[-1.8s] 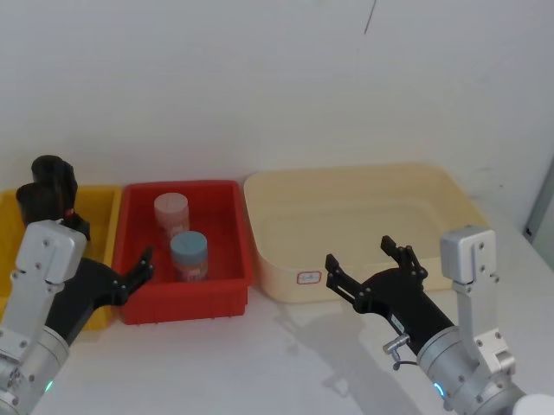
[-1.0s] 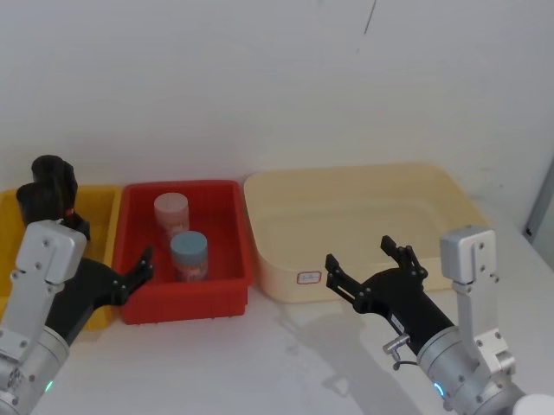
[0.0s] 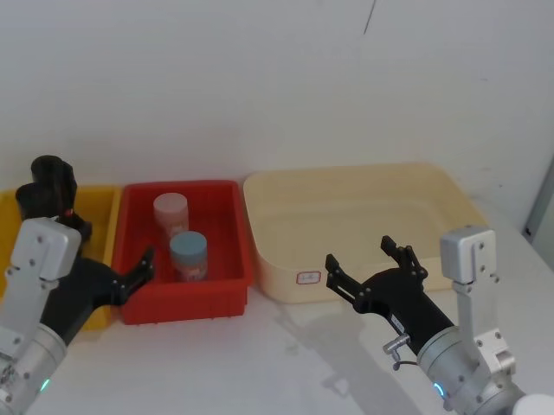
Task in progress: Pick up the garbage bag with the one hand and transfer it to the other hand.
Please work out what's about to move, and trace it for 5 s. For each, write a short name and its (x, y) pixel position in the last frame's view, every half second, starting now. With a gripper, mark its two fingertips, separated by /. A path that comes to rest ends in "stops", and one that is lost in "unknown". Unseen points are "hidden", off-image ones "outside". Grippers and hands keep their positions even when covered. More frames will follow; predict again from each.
black garbage bag roll: (48, 236) (48, 236) (48, 236) (48, 236) (48, 236) (48, 236) (52, 236) (71, 233) (88, 225) (93, 194) (122, 173)
robot's left gripper: (97, 222)/(156, 247) (72, 239)/(131, 262) (29, 229)/(89, 251) (1, 216)/(62, 236) outside/(55, 229) (7, 199)/(63, 215) (38, 198)/(87, 216) (83, 205)/(110, 218) (96, 197)/(119, 211) (87, 156)/(111, 172) (131, 140)/(153, 154)
robot's right gripper: (329, 255)/(383, 236) (329, 255)/(383, 236) (329, 255)/(383, 236) (329, 255)/(383, 236) (329, 255)/(383, 236) (329, 255)/(383, 236) (329, 255)/(383, 236) (329, 255)/(383, 236) (326, 246)/(380, 228) (313, 221)/(366, 204) (279, 223)/(328, 195)

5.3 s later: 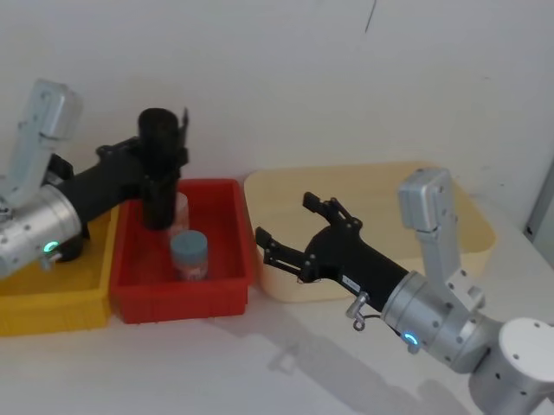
black garbage bag roll: (159, 169) (198, 157) (216, 154) (233, 155) (251, 159) (257, 163) (260, 167) (261, 169) (261, 169) (267, 166) (290, 161)
robot's left gripper: (169, 137)/(190, 150) (210, 124)/(229, 137) (227, 121)/(245, 133) (244, 122)/(262, 133) (260, 125)/(277, 136) (266, 131)/(283, 142) (269, 135)/(286, 146) (270, 137)/(287, 147) (268, 135)/(290, 149) (256, 131)/(291, 152) (224, 125)/(262, 145)
robot's right gripper: (258, 229)/(305, 194) (244, 224)/(289, 190) (246, 209)/(291, 185) (234, 203)/(278, 177) (220, 201)/(265, 175) (225, 204)/(269, 178) (225, 204)/(269, 179) (223, 196)/(260, 177) (229, 191)/(252, 179) (240, 186)/(264, 174) (263, 180)/(287, 170)

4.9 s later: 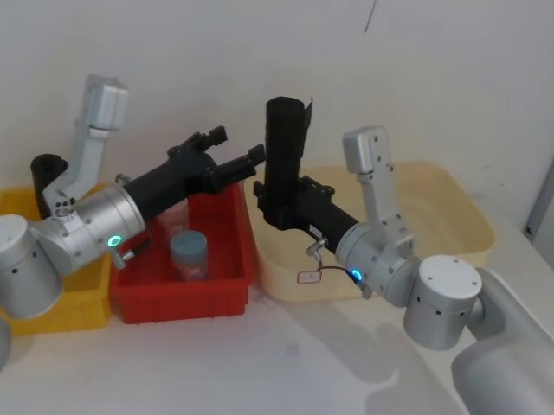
black garbage bag roll: (283, 162) (318, 157) (350, 148) (357, 149) (345, 219) stops
robot's left gripper: (231, 128)/(269, 148) (190, 110)/(231, 130) (149, 109)/(195, 127) (119, 141)/(167, 152) (122, 167)/(168, 174) (125, 174)/(169, 180) stops
robot's right gripper: (257, 181)/(281, 171) (293, 175)/(317, 167) (324, 165)/(348, 159) (331, 166)/(356, 160) (328, 173)/(363, 164) (323, 178)/(369, 166) (321, 160)/(368, 146) (303, 127)/(351, 107) (252, 154)/(297, 124) (181, 205)/(222, 165) (157, 214)/(197, 174)

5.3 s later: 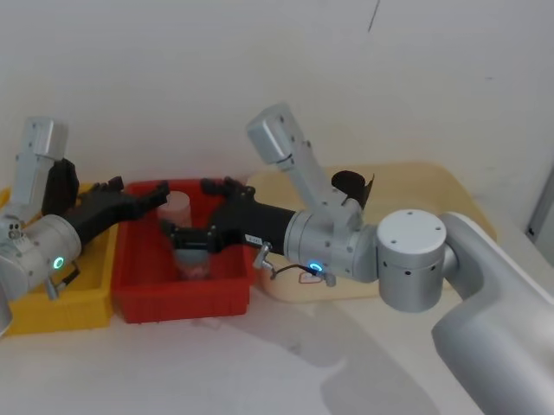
small jar with blue lid: (190, 257) (190, 257) (190, 257) (190, 257) (190, 257) (190, 257) (190, 257) (199, 224) (208, 192) (248, 157) (287, 198)
robot's right gripper: (159, 222)/(198, 183) (165, 227)/(201, 189) (163, 232)/(197, 195) (163, 240)/(195, 203) (164, 247)/(194, 209) (165, 253)/(194, 215) (166, 260)/(191, 225) (167, 252)/(186, 227) (159, 201)/(182, 178) (203, 129)/(229, 110) (256, 132)/(283, 114)

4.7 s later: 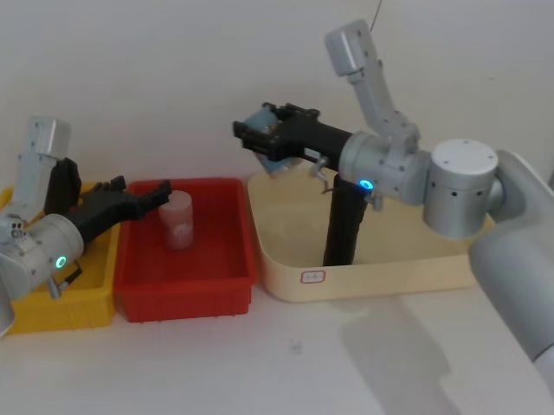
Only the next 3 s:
small jar with blue lid: (272, 143) (298, 234) (309, 246) (306, 246) (306, 246) hidden (306, 246)
robot's right gripper: (229, 122)/(255, 104) (261, 144)/(294, 121) (258, 154)/(297, 125) (244, 148)/(286, 120) (218, 190)/(263, 159) (200, 209)/(247, 176) (195, 213)/(242, 179)

